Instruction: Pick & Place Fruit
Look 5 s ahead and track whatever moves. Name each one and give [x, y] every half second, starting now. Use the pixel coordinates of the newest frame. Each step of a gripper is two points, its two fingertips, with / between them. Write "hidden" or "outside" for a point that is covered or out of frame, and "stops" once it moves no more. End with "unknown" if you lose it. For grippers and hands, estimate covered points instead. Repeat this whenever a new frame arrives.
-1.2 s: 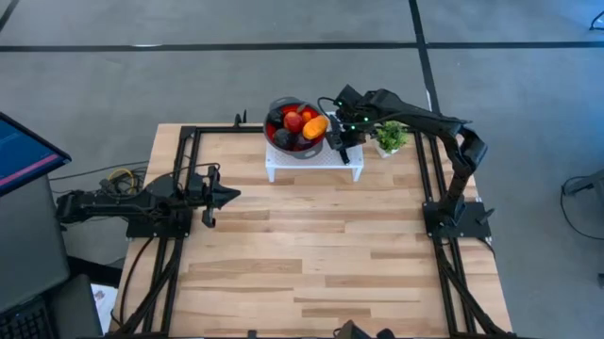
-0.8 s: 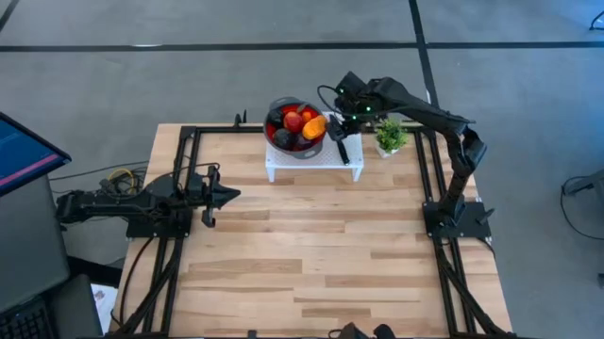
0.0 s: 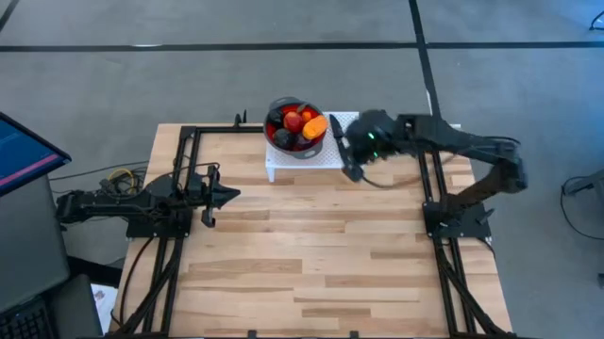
robot's right gripper: [343, 150]/[344, 150] [355, 175]/[355, 174] [369, 169]/[369, 169] [360, 177]/[360, 176] [356, 169]/[356, 168] [370, 167]/[370, 167] [372, 177]/[372, 176] [372, 177]/[372, 176] [372, 197]/[372, 196] [381, 186]/[381, 185] [387, 189]/[387, 188]

